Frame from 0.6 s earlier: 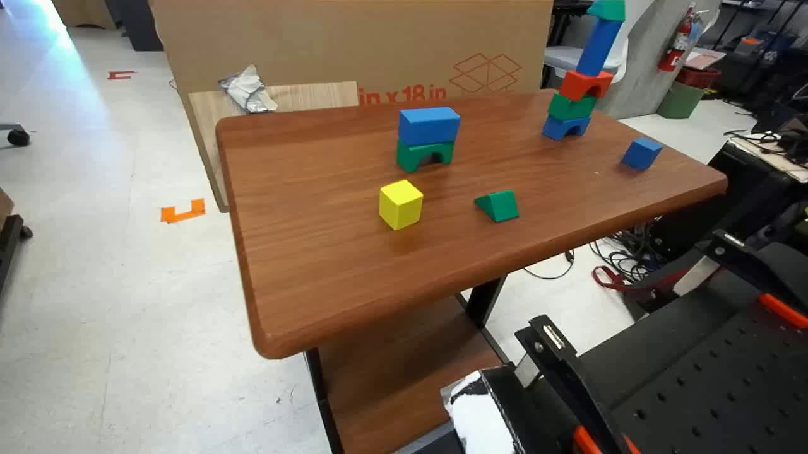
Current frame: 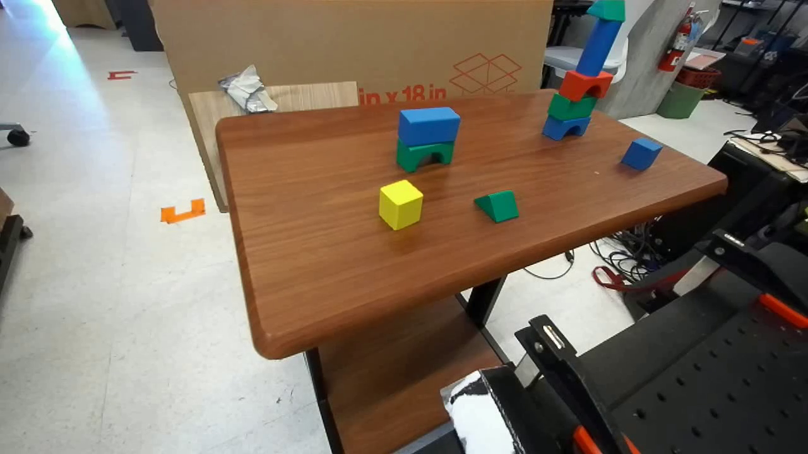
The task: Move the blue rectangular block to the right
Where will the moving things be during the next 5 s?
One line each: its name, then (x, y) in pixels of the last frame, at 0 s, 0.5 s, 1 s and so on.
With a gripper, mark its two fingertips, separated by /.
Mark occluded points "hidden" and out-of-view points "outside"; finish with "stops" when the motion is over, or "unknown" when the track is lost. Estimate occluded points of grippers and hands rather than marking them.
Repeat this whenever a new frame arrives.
blue rectangular block: (429, 126) (429, 126) (429, 126) (429, 126) (429, 126) (429, 126) (429, 126) (429, 126) (428, 125) (428, 124) (433, 110)
black two-finger gripper: outside outside outside outside outside (420, 42)/(511, 35) (412, 88)/(492, 73) (404, 111)/(478, 96) (405, 124)/(468, 110) (405, 134)/(460, 123) (411, 120)/(464, 110)

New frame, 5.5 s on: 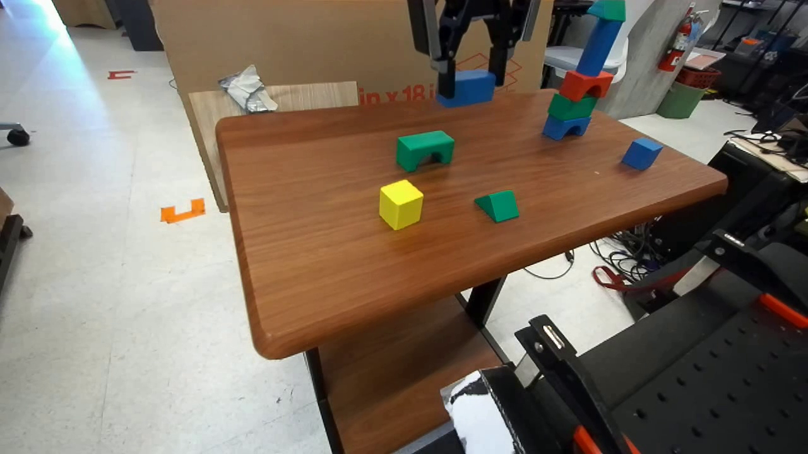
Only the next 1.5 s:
blue rectangular block: (466, 88) (478, 108) (470, 125) (470, 125)
black two-finger gripper: (447, 97)/(496, 84) (462, 116)/(505, 103) (452, 127)/(496, 113) (441, 112)/(497, 95)

